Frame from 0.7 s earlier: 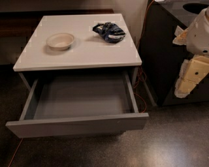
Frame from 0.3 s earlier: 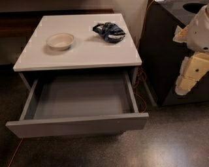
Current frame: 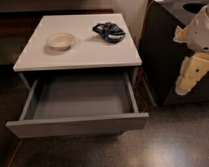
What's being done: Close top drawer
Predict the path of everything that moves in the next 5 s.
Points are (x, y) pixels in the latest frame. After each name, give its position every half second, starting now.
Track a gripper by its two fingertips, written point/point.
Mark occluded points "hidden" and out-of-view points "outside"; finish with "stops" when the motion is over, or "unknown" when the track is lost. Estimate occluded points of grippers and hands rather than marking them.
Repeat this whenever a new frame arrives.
gray drawer: (80, 102) (80, 102) (80, 102) (80, 102) (80, 102) (80, 102) (80, 102) (80, 102) (80, 102) (80, 101) (81, 97)
robot gripper: (174, 40)/(179, 94) (158, 58)/(163, 110) (144, 74)/(151, 124) (131, 90)/(142, 134) (123, 110)/(129, 133) (117, 127)/(118, 131) (113, 130)/(114, 133) (111, 130)/(112, 133) (110, 128)/(111, 130) (109, 125)/(110, 127) (107, 120)/(108, 122)

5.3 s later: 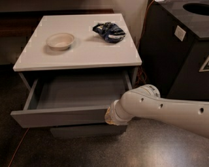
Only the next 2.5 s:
gray drawer: (81, 94) (81, 91) (81, 86) (81, 82) (81, 77) (81, 74)
robot gripper: (106, 116)/(106, 119) (105, 112)/(106, 115) (105, 105)/(105, 108) (105, 99)/(106, 102) (105, 93)/(106, 96) (105, 89)/(105, 92)

